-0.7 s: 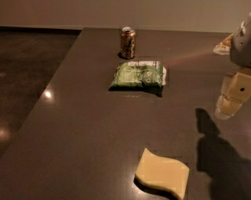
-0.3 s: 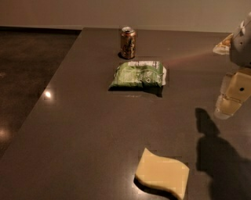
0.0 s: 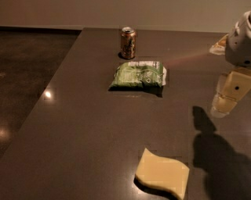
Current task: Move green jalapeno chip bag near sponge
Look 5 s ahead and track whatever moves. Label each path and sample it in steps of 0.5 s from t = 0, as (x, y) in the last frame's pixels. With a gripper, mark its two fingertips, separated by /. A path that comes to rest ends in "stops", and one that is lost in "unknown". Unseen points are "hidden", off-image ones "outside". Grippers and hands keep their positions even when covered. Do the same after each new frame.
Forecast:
green jalapeno chip bag: (139, 75) (139, 75) (139, 75) (139, 75) (139, 75) (139, 75) (139, 75) (139, 76) (142, 77) (151, 87) (158, 103)
robot gripper: (216, 115)/(211, 51) (198, 111)/(195, 55) (180, 105)/(181, 56) (164, 99)/(167, 55) (152, 97)/(156, 55) (143, 96)/(147, 57) (144, 91)/(145, 65) (147, 84)/(147, 71) (152, 80)/(151, 70) (164, 87)/(161, 75) (175, 102)/(169, 87)

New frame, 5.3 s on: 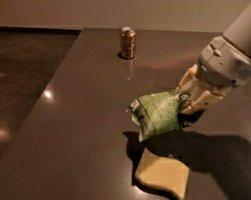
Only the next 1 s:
green jalapeno chip bag: (163, 114) (166, 129) (169, 141)
robot gripper: (182, 112)/(175, 95) (186, 126)/(174, 104) (189, 138)/(170, 108)

